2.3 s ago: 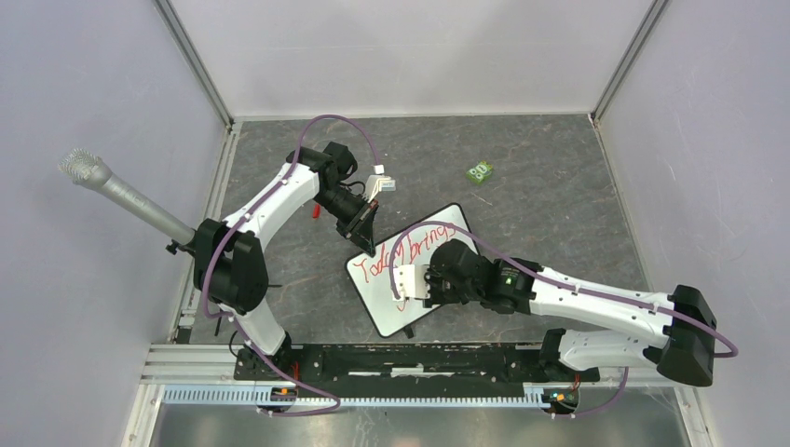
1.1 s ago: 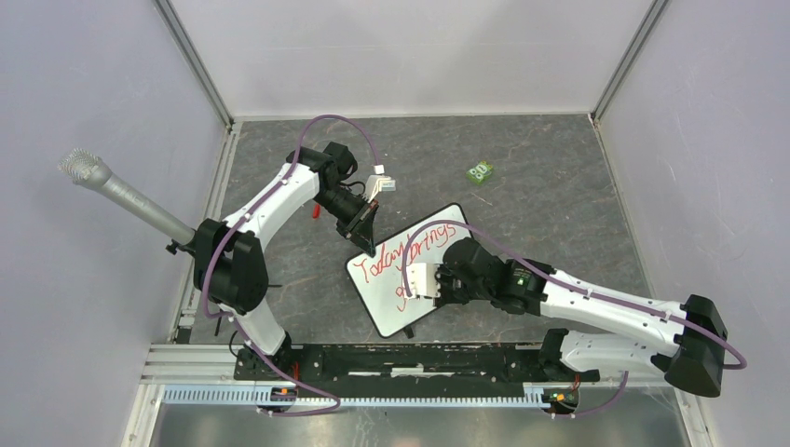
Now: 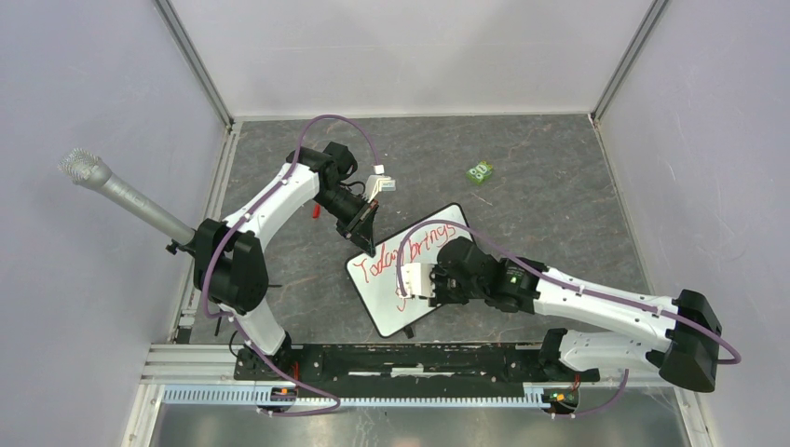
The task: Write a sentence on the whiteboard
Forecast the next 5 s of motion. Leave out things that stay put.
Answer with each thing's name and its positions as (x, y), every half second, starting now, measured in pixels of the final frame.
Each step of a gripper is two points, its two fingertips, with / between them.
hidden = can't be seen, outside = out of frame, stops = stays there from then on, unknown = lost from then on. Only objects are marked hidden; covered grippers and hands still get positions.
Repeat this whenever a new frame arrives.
robot's right gripper: (430, 286)/(430, 283) (436, 287)/(436, 284) (435, 281)/(435, 278) (432, 285)/(432, 282) (444, 278)/(445, 275) (443, 276)/(443, 273) (439, 281)/(439, 278) (444, 282)/(444, 279) (447, 267)/(447, 264) (445, 260)/(445, 257) (447, 272)/(447, 269)

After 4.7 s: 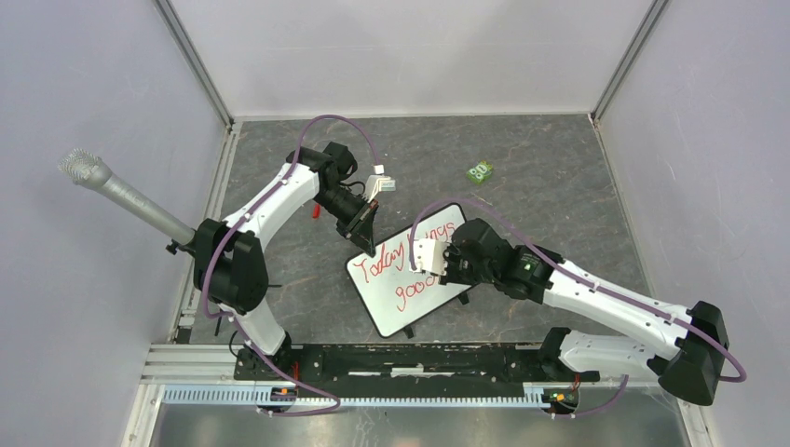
white marker pen: hidden hidden hidden hidden hidden hidden (454, 246) (459, 221) (460, 219) stops
robot's left gripper: (375, 254)/(375, 254) (375, 254)/(375, 254) (375, 254)/(375, 254) (375, 254)/(375, 254) (375, 254)/(375, 254) (372, 248)/(377, 254) (329, 179)/(347, 186) (306, 207)/(326, 208) (310, 214)/(321, 215) (315, 216)/(320, 216) (318, 211)/(318, 211)
robot's right gripper: (445, 265)/(446, 262) (449, 280)/(449, 277) (451, 280)/(451, 277) (454, 277)/(454, 274) (454, 277)/(454, 274) (443, 265)/(443, 261) (449, 233)/(450, 230) (451, 219)/(452, 216) stops

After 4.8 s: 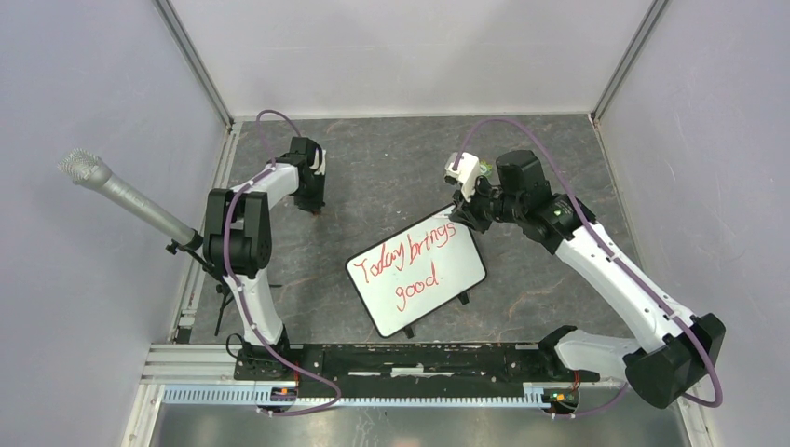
red marker cap: (316, 210) (332, 191) (351, 185) (379, 229) (384, 237) (385, 243) stops
white marker pen: (460, 216) (458, 208) (451, 205) (431, 223) (425, 232) (422, 235) stops
robot's left gripper: (317, 212)/(318, 212) (327, 193)/(327, 193) (351, 195)/(351, 195) (374, 232)/(374, 232) (378, 240)/(378, 240) (379, 245)/(379, 245) stops
robot's right gripper: (451, 215)/(452, 212) (450, 208)/(451, 205) (447, 198)/(448, 195) (426, 225)/(427, 223) (423, 230)/(423, 228) (422, 232)/(422, 229) stops

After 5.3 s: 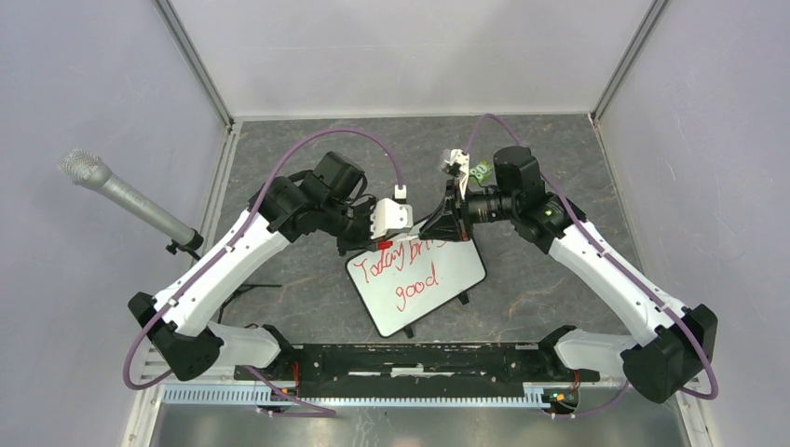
red marker cap: (384, 245) (390, 237) (392, 240) (393, 242) (397, 233) (397, 231) (396, 233) (395, 236) (386, 233) hidden hidden
white marker pen: (417, 236) (418, 230) (418, 232) (419, 232) (424, 227) (425, 226) (424, 227) (422, 228) (415, 233) (425, 260) (435, 253)
robot's left gripper: (378, 247)/(378, 247) (383, 239)/(383, 239) (387, 241)/(387, 241) (387, 244)/(387, 244) (391, 207)/(395, 232) (398, 227)/(400, 241) (401, 240)/(401, 242) (399, 243)/(400, 245) (390, 237)/(390, 239) (385, 246)/(383, 248) (391, 241)/(390, 243)
robot's right gripper: (419, 234)/(419, 232) (419, 229)/(419, 227) (415, 232)/(416, 230) (412, 236)/(412, 233) (418, 225)/(418, 223) (419, 225)/(419, 222) (417, 228)/(417, 226) (414, 231)/(414, 229) (422, 239)/(422, 215) (424, 255)/(424, 230) (413, 271)/(412, 255)

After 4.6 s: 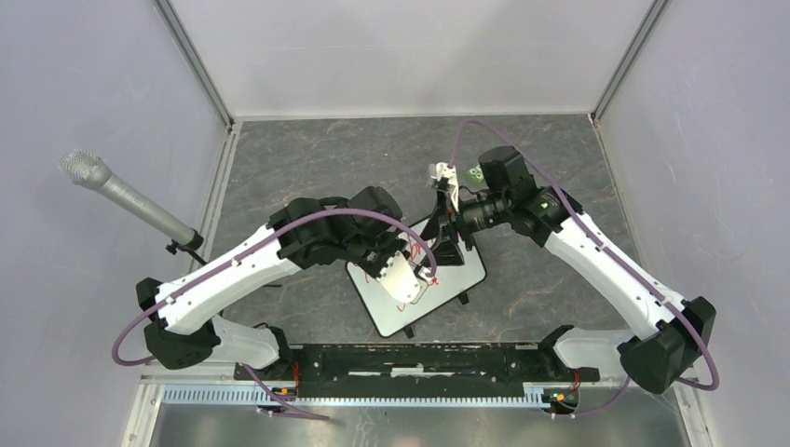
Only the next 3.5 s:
red marker cap: hidden hidden hidden (476, 167) (542, 180) (555, 213) (551, 224) (545, 227)
white marker pen: (427, 265) (438, 250) (456, 220) (490, 187) (551, 201) (563, 232) (560, 242) (555, 245)
robot's left gripper: (387, 244)/(385, 246) (391, 241)/(390, 242) (404, 219)/(385, 254) (380, 147)/(398, 182) (353, 172)/(383, 186) (345, 183)/(377, 193) (339, 184)/(371, 193) (332, 169)/(364, 175)
robot's right gripper: (421, 262)/(420, 238) (412, 269)/(411, 260) (421, 246)/(421, 246) (492, 186)/(493, 186) (550, 205)/(550, 205) (563, 236)/(564, 236) (559, 247)/(568, 244) (552, 209)/(582, 198)

